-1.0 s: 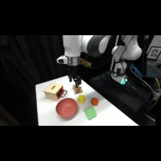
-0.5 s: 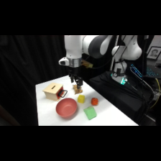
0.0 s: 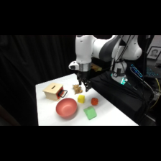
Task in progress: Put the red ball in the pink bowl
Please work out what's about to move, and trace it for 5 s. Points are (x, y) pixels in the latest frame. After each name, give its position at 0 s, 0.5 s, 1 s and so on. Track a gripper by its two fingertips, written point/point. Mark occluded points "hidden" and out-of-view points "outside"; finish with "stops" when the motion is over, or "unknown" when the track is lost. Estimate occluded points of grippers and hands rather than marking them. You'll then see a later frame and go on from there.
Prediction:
red spiky ball: (95, 102) (95, 102) (95, 102) (95, 102) (95, 102) (94, 102) (95, 101) (95, 100) (94, 96) (89, 91) (80, 89)
gripper: (80, 84)/(87, 91) (89, 89)/(96, 96) (93, 92)/(100, 98) (93, 94)/(100, 101) (93, 96)/(99, 103) (93, 99)/(97, 104) (94, 101)/(95, 102) (95, 100)/(96, 101) (94, 95)/(95, 96) (89, 91)/(90, 92) (81, 88)/(81, 88)

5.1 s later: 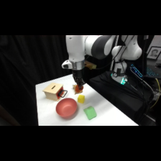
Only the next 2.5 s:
red spiky ball: (79, 89) (72, 92) (65, 95) (65, 100) (65, 103) (65, 106)
gripper: (79, 88)/(80, 88) (71, 90)/(72, 91) (66, 94)/(67, 95) (66, 99)/(66, 100) (65, 101)/(66, 103) (64, 98)/(68, 104)

